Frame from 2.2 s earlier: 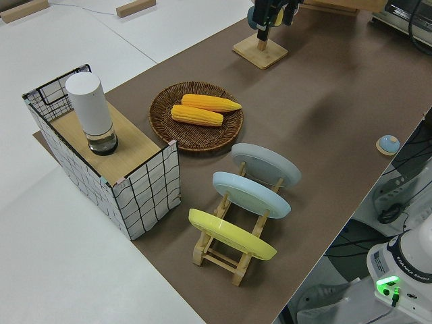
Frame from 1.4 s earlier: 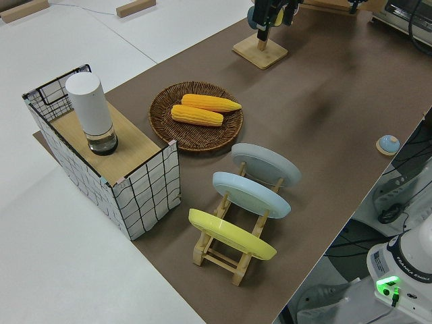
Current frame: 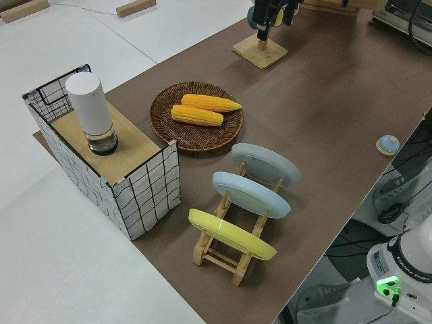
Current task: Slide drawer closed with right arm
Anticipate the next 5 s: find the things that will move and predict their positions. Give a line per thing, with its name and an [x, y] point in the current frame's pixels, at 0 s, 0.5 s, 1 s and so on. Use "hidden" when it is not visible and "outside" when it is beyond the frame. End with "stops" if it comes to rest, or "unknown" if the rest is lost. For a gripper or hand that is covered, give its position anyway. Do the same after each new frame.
wooden drawer: [352, 2] [361, 1] hidden hidden hidden hidden hidden hidden hidden hidden hidden

